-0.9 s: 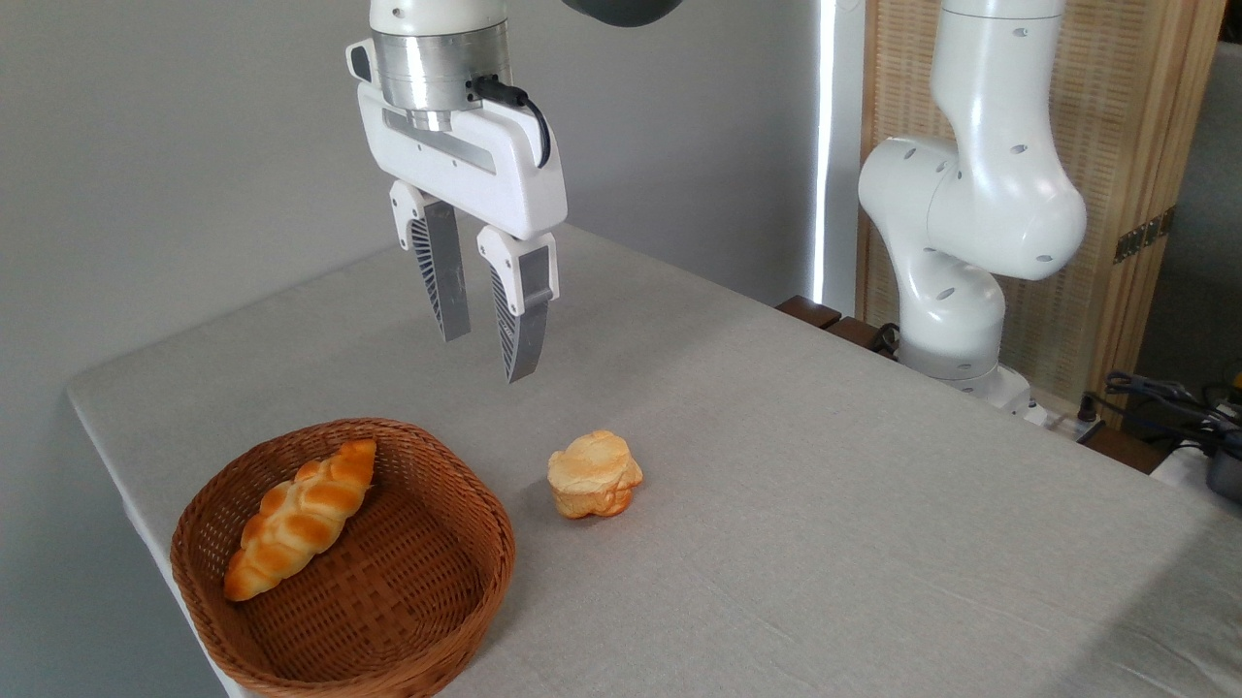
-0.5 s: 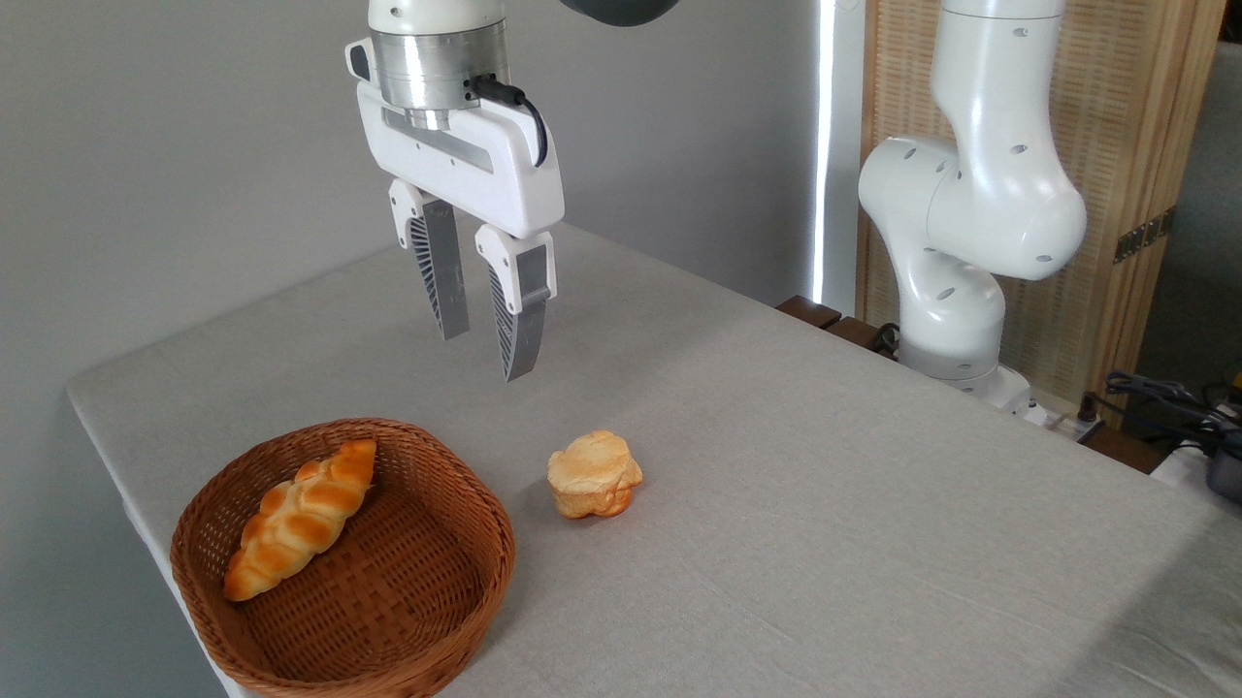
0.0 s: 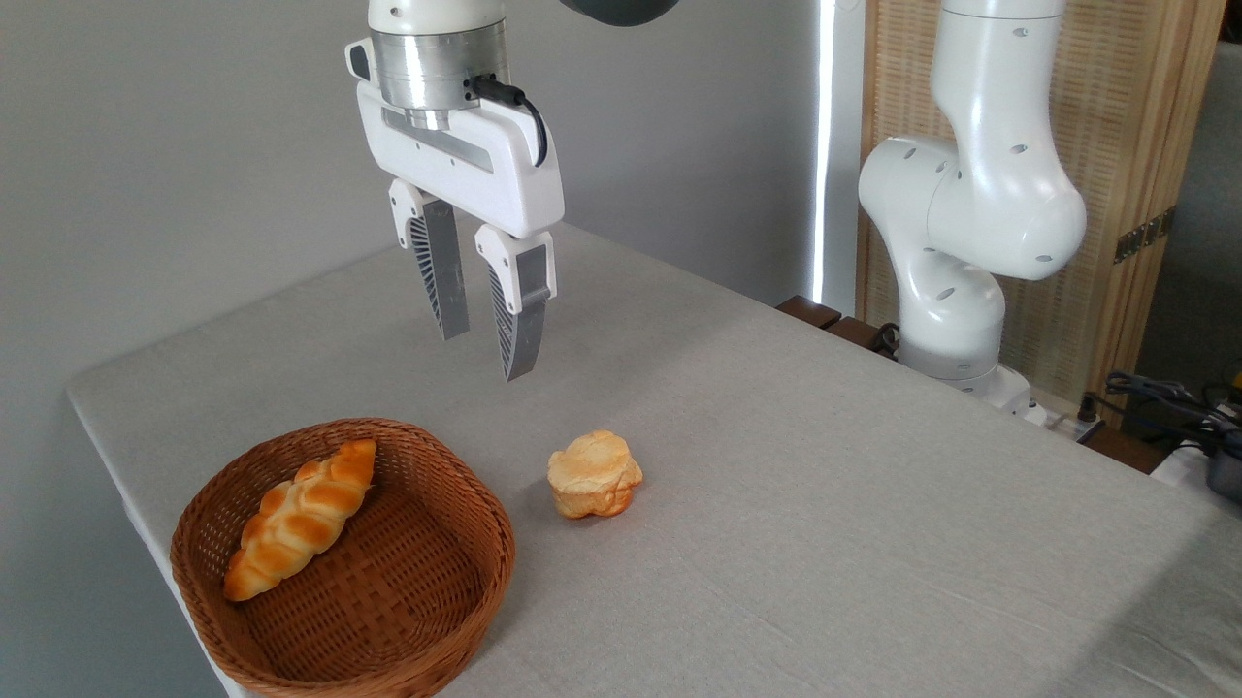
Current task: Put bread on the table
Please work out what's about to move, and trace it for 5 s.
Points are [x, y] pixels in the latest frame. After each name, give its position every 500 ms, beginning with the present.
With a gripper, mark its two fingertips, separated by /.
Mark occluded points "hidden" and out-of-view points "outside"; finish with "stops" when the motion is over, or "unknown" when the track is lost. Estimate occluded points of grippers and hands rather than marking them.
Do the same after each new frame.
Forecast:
braided bread loaf: [299, 520] [299, 520] [299, 520] [299, 520] [299, 520] [299, 520] [299, 520] [299, 520] [299, 520] [295, 512] [315, 462]
robot gripper: [458, 337]/[520, 376] [458, 337]/[520, 376] [467, 337]/[529, 377] [439, 346]/[506, 387] [357, 368]/[437, 409] [272, 427]/[353, 473] [272, 475]/[344, 518] [274, 489]/[342, 531] [278, 500]/[340, 539] [286, 487]/[325, 513] [306, 433]/[347, 458]

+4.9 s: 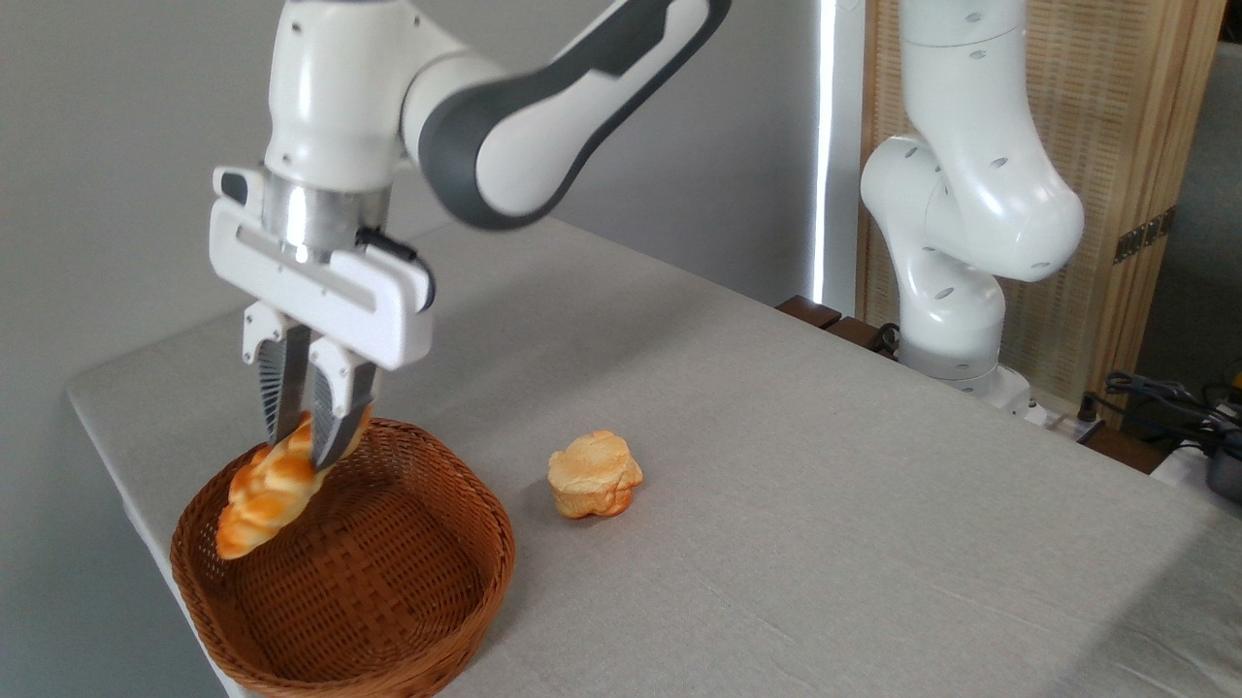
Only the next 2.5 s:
braided bread loaf: [289, 473] [416, 417] [515, 375] [513, 395] [557, 433] [555, 442]
robot gripper: [281, 444]/[322, 469] [406, 391]/[444, 413] [504, 352]/[538, 372] [491, 364]/[526, 391] [477, 349]/[526, 390] [443, 304]/[493, 345]

